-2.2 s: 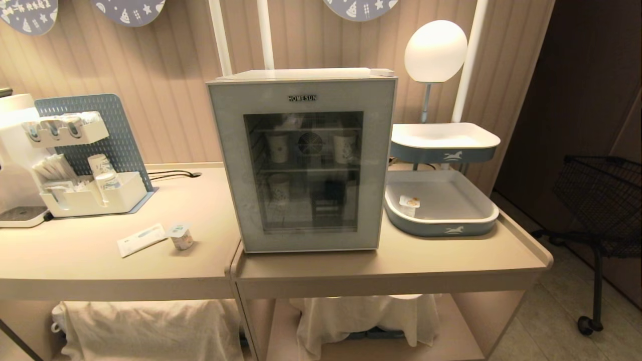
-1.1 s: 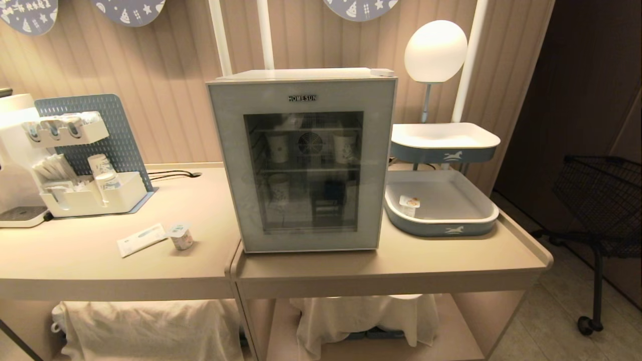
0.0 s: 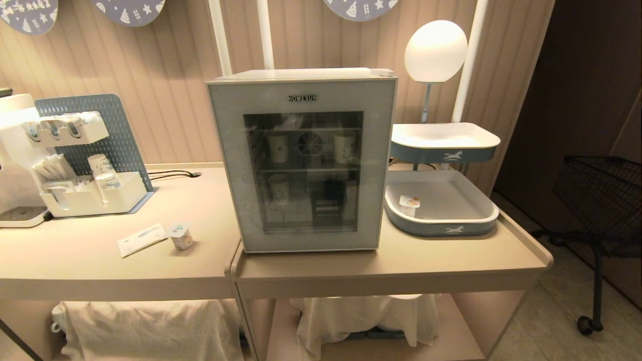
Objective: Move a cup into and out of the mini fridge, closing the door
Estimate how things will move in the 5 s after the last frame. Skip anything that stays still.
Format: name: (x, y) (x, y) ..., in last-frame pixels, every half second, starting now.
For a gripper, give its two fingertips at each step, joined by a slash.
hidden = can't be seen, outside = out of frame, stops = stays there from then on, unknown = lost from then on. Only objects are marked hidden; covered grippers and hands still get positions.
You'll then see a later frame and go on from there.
robot's left gripper: outside outside outside outside outside outside outside outside (168, 129)/(169, 129) (194, 171)/(194, 171) (197, 185)/(198, 185)

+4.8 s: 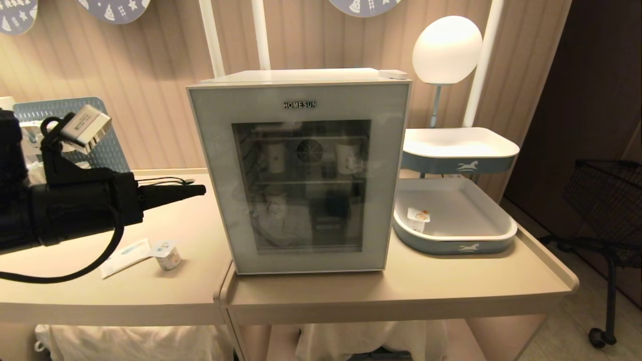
robot's left gripper: (199, 184)/(200, 183) (189, 190)/(190, 190) (191, 205)/(193, 205) (196, 239)/(198, 239) (203, 247)/(204, 247) (199, 252)/(200, 252) (199, 205)/(199, 205) (205, 198)/(205, 198) (207, 202)/(207, 202) (215, 198)/(215, 198) (216, 198)/(216, 198)

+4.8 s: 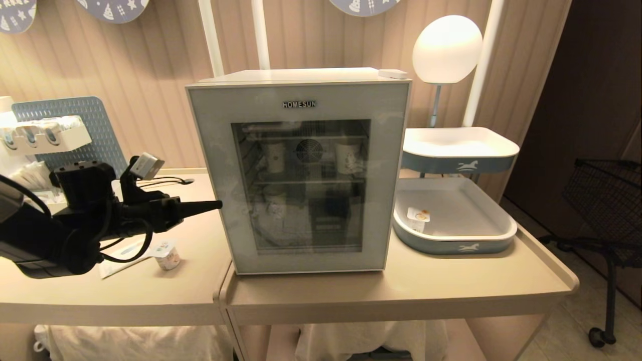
robot's left gripper: (218, 201)/(218, 201) (207, 189)/(207, 189) (202, 193)/(200, 189) (207, 201)/(210, 205) (215, 199)/(220, 206) (224, 196)/(236, 204) (221, 202)/(231, 210) (215, 200)/(218, 210) (205, 196)/(208, 205) (212, 195)/(214, 204) (219, 197)/(221, 207)

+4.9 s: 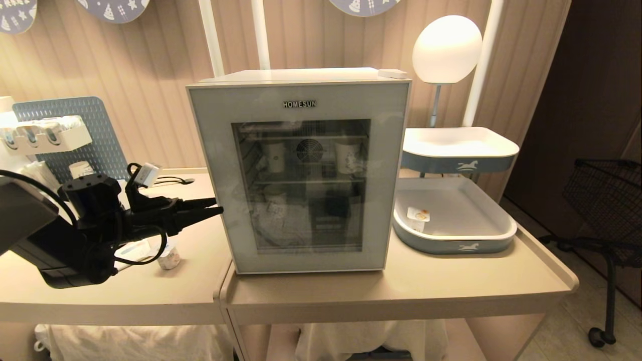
mini fridge glass door: (304, 180) (304, 181) (309, 186) (314, 190) (327, 198) (331, 200) (330, 200) (331, 200) (343, 209) (375, 223) (449, 233)
robot's left gripper: (218, 197)/(220, 206) (225, 201)/(223, 210) (227, 205)/(219, 216) (230, 213)/(217, 228) (246, 232)/(223, 260) (223, 232)/(205, 256) (210, 226)/(206, 233) (254, 234)/(254, 235) (276, 252)/(276, 252) (333, 265)/(333, 265) (421, 289)/(422, 290)

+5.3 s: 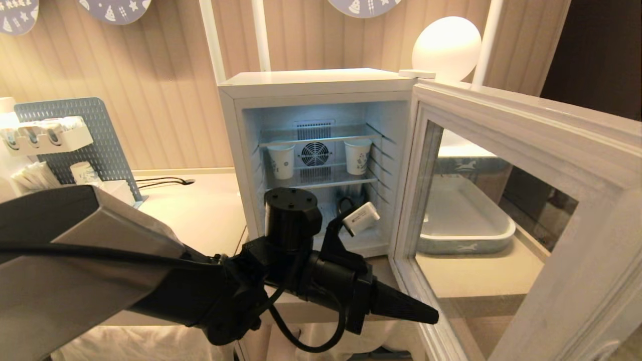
mini fridge glass door: (510, 239) (531, 236) (532, 236) (532, 236) (532, 236) (532, 236) (532, 236) (532, 236) (532, 236) (522, 228) (494, 207)
robot's left gripper: (435, 311)/(436, 312) (299, 187)/(300, 187) (11, 158)/(12, 157) outside outside outside outside stops

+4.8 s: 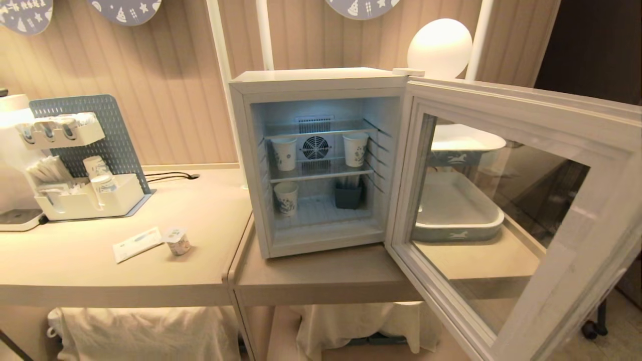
mini fridge glass door: (506, 215) (477, 196) (499, 191) (535, 189) (571, 188) (607, 187) (629, 187) (625, 178) (624, 186) (626, 214) (629, 238)

